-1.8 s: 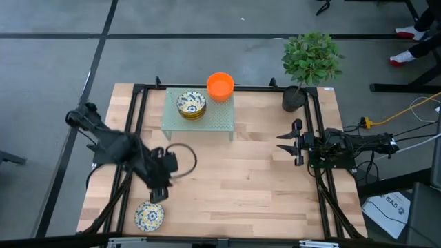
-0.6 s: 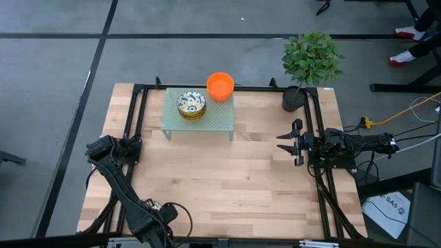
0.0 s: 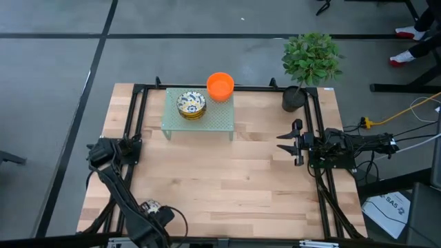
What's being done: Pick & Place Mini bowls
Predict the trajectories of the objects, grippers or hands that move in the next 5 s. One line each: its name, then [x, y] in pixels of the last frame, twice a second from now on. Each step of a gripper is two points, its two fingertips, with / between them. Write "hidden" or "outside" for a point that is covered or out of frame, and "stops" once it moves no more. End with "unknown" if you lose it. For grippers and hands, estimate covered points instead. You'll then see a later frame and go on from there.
yellow patterned mini bowl: [149, 216] [149, 216] [150, 214] [150, 214] [153, 213] [163, 202] [183, 173] [194, 146] [198, 112] [196, 94] [190, 91]
robot's left gripper: [155, 224]/[158, 229] [154, 225]/[157, 231] [155, 225]/[158, 231] [153, 226]/[156, 232] [155, 228]/[155, 230] [166, 217]/[166, 218] [188, 190]/[188, 190] [196, 159]/[196, 159] [203, 127]/[203, 127] [194, 95]/[194, 95] [188, 102]/[188, 102]

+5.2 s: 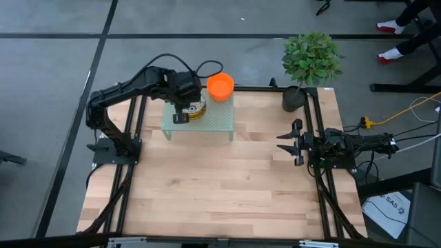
yellow patterned mini bowl: [187, 90] [187, 89] [190, 97] [190, 102] stops
robot's left gripper: [188, 102]/[188, 102] [187, 102]/[187, 102] [188, 109]/[188, 109] [189, 107]/[189, 110] [191, 112]/[190, 117] [188, 124]/[188, 130] [194, 146]/[193, 152] [184, 140]/[184, 145] [178, 127]/[179, 132] [174, 124]/[175, 129] [173, 122]/[175, 127]

